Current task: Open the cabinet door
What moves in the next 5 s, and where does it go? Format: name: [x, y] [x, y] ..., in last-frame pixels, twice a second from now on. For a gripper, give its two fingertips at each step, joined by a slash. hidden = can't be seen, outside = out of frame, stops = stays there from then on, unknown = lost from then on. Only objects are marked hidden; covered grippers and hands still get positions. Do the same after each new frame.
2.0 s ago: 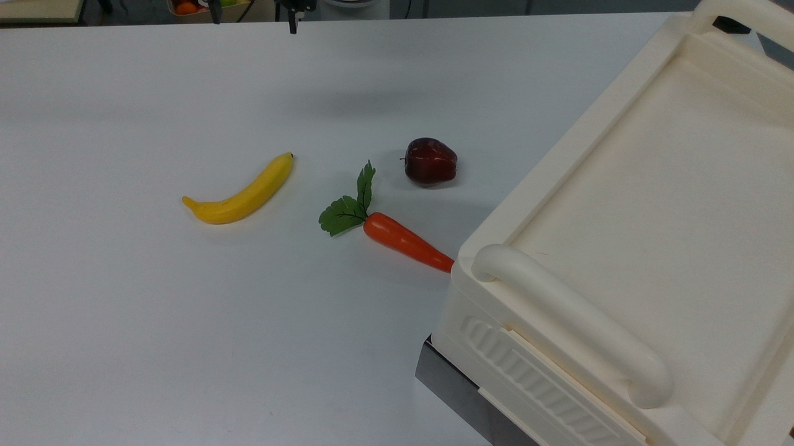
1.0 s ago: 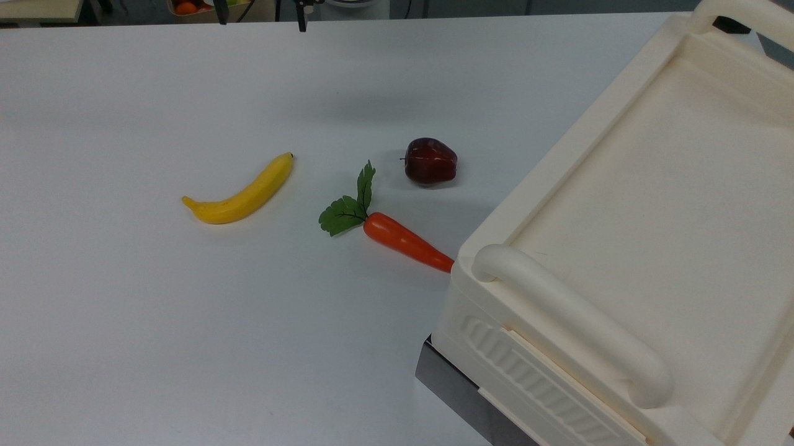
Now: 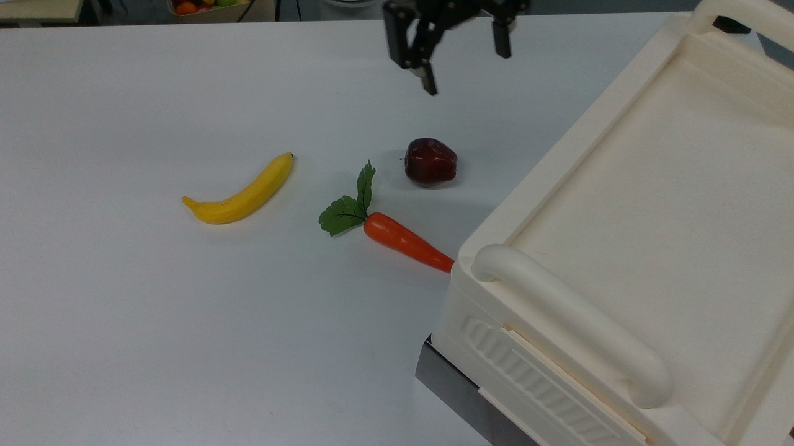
cream cabinet door with copper handle: hidden hidden hidden hidden hidden hidden [543, 190] [542, 188] [537, 185] [533, 181] [528, 179]
gripper: [436, 91]/[504, 57] [520, 87]/[574, 47] [564, 111]/[610, 72] [575, 120]/[611, 89] [585, 118]/[602, 104] [589, 115]/[600, 107] [591, 113]/[598, 107] [571, 98]/[579, 92] [539, 97]/[557, 84] [503, 76]/[564, 38] [532, 47]/[598, 8]

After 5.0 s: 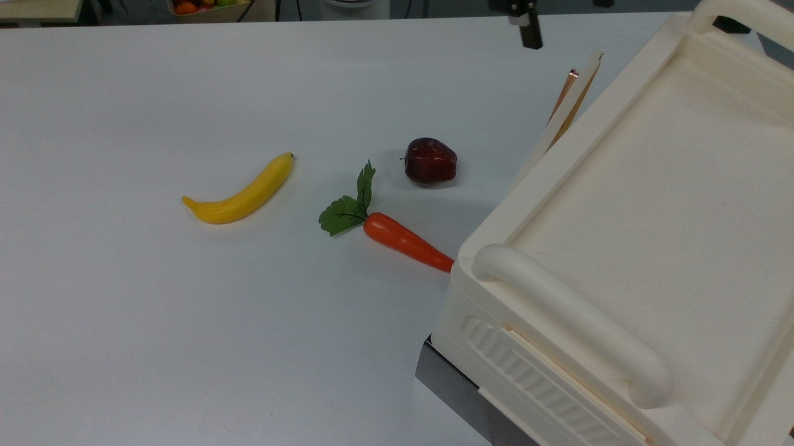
cream cabinet door with copper handle: [527, 178] [524, 176] [517, 173] [505, 168] [497, 166] [493, 164] [479, 162] [461, 164] [393, 186] [340, 239] [356, 214]
gripper: [540, 45]/[606, 6] [596, 46]/[659, 3] [592, 63]/[652, 19] [564, 64]/[626, 22] [558, 36]/outside [565, 47]/[633, 7] [571, 67]/[639, 28] [552, 76]/[622, 41] [437, 112]/[512, 89] [370, 112]/[439, 98] [317, 92]/[384, 91]

